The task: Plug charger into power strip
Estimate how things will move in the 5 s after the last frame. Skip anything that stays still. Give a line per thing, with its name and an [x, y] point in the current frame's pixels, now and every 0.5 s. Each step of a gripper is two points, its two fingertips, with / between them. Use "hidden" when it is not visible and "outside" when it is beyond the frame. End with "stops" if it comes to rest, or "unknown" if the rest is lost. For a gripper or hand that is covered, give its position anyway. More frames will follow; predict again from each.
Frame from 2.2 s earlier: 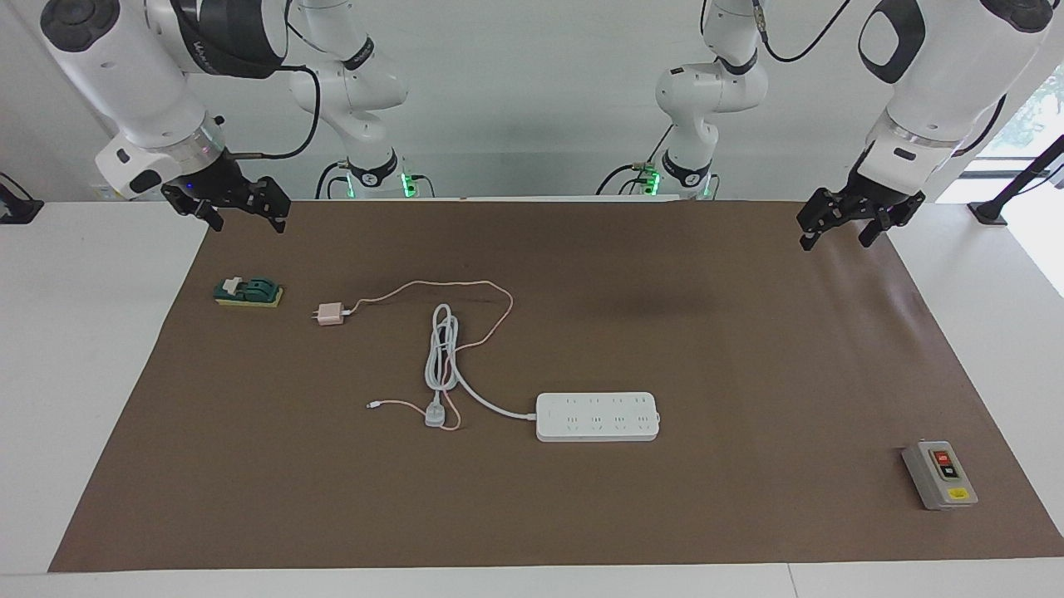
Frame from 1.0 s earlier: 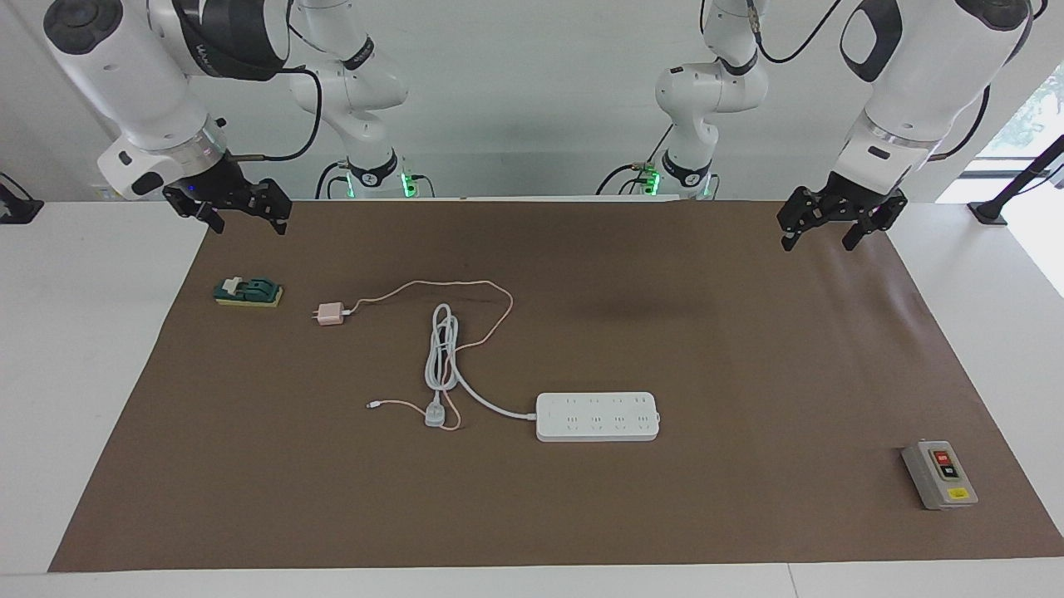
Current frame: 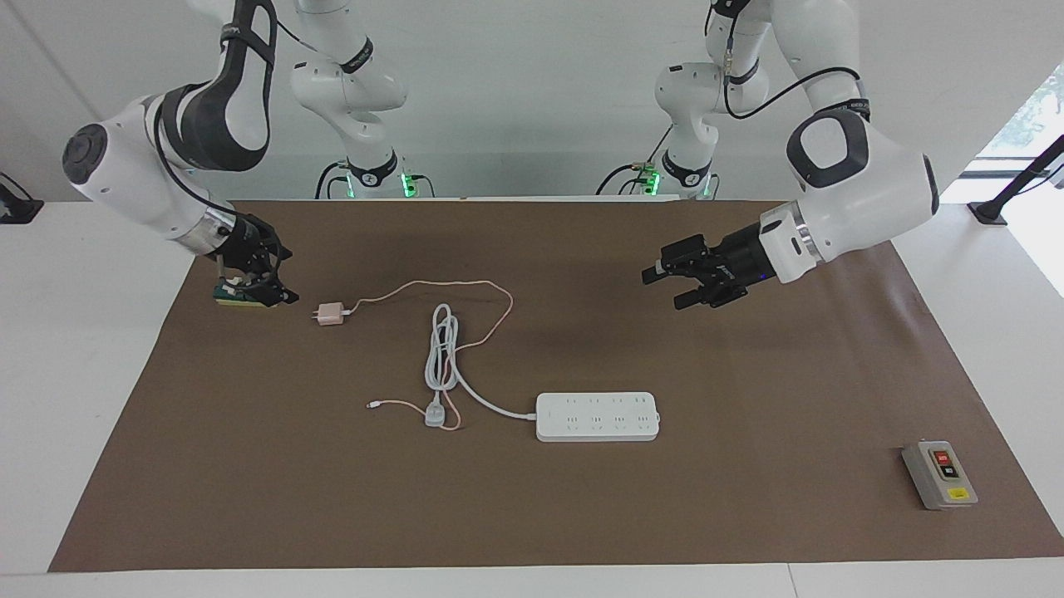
pink charger: [329, 314] [329, 314] [329, 314] [329, 314] [329, 314] [334, 314] [363, 316] [410, 318] [488, 325] [520, 342] [545, 345]
robot's left gripper: [649, 278]/[678, 302] [623, 288]/[632, 318] [607, 291]/[603, 316] [579, 292]/[573, 316] [567, 305]/[564, 332] [555, 311]/[552, 337] [554, 311]/[552, 338] [555, 311]/[553, 339] [557, 314]/[555, 341] stops
robot's right gripper: [288, 258]/[294, 298] [313, 274]/[313, 315] [318, 284]/[320, 321] [324, 290]/[326, 326] [325, 293]/[329, 328] [330, 308]/[332, 326] [360, 312]/[360, 332] [427, 311]/[424, 332] [498, 323]/[495, 344] [528, 343]/[527, 365] [541, 336]/[541, 358]

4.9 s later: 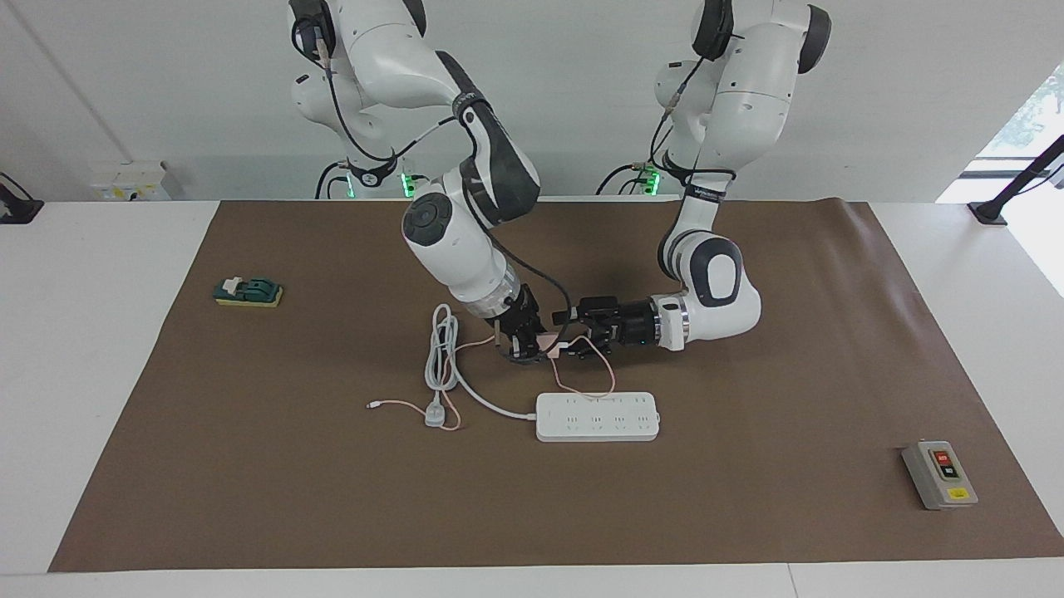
pink charger: [545, 346] [545, 344] [543, 341] [544, 342] [544, 343] [543, 341] [541, 341] [540, 342] [543, 342] [549, 345] [591, 331]
robot's left gripper: [557, 320]/[556, 348] [558, 321]/[557, 350] [558, 333]/[557, 360] [554, 326]/[552, 354] [556, 328]/[554, 357] [558, 336]/[556, 364] [557, 335]/[554, 363] [554, 335]/[551, 361] [547, 341]/[546, 351] [548, 342]/[547, 352] [586, 337]/[586, 348]
robot's right gripper: [542, 336]/[542, 358] [540, 335]/[540, 357] [538, 334]/[538, 356] [538, 334]/[539, 356] [538, 334]/[539, 356] [538, 334]/[539, 356] [535, 335]/[535, 358] [536, 335]/[536, 357] [537, 334]/[537, 356] [535, 331]/[535, 359] [502, 323]/[505, 368]

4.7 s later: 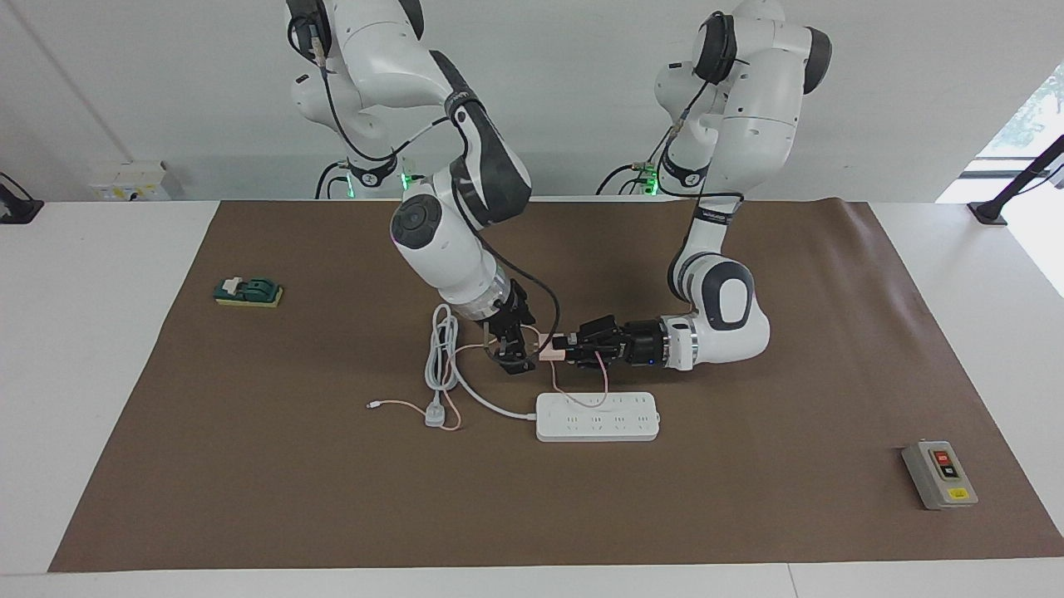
pink charger: [552, 347] [619, 319] [697, 283] [790, 235] [814, 224] [827, 218] [799, 235] [750, 274] [711, 318] [687, 360] [656, 381]
robot's left gripper: [559, 345]/[558, 355] [613, 331]/[614, 342] [704, 281]/[710, 289] [791, 236]/[800, 240] [825, 223]/[837, 224] [827, 222]/[839, 218] [813, 237]/[824, 228] [749, 288]/[755, 274] [717, 325]/[717, 310] [697, 366]/[694, 350] [662, 391]/[660, 375]
robot's right gripper: [528, 325]/[528, 367] [459, 315]/[469, 359] [349, 279]/[384, 310] [297, 248]/[346, 267] [270, 224]/[321, 241] [259, 218]/[309, 235] [247, 220]/[299, 234] stops

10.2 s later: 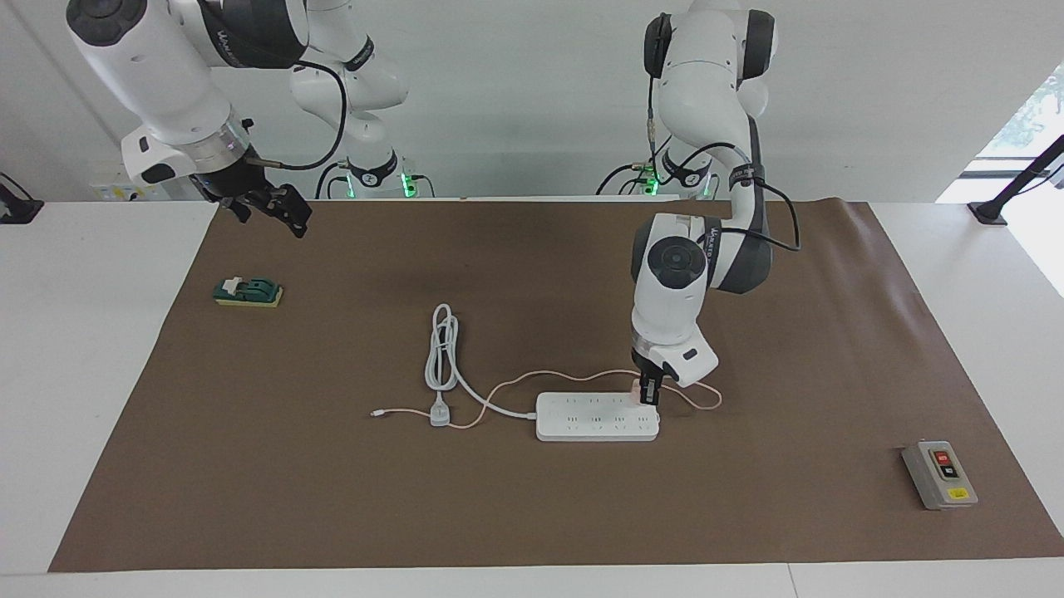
robot's left gripper: [647, 399]/[648, 384] [647, 400]/[648, 385] [647, 401]/[645, 387] [646, 401]/[646, 386] [643, 405]/[643, 371] [694, 371]/[699, 326] [794, 329]/[823, 298] [866, 292]/[906, 272] [904, 264]/[938, 244] [860, 252]/[907, 238] [800, 245]/[852, 238]

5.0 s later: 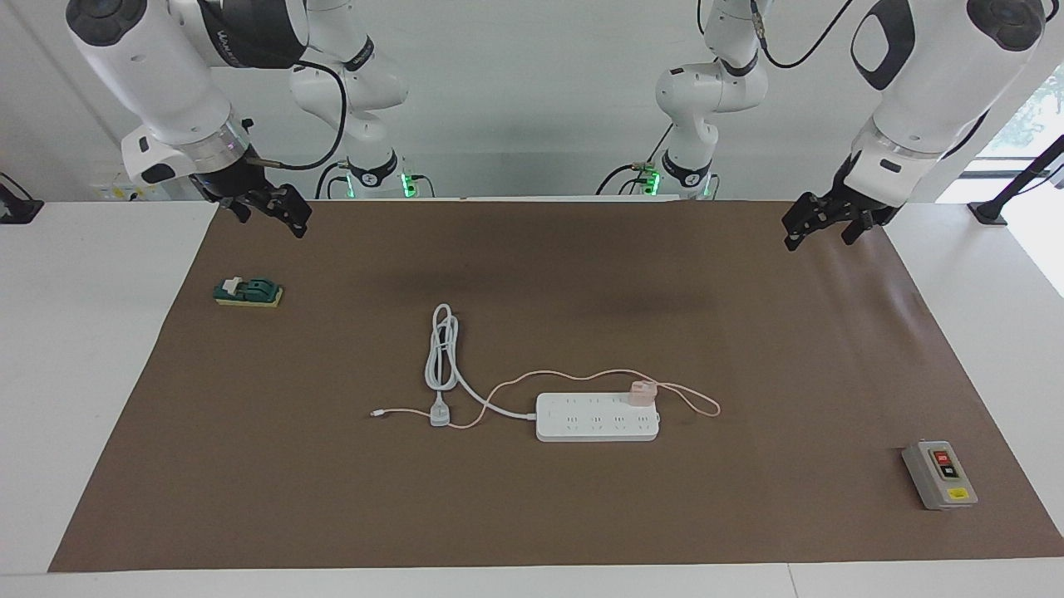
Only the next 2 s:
robot's left gripper: [796, 244]/[848, 238] [773, 236]/[827, 234] stops

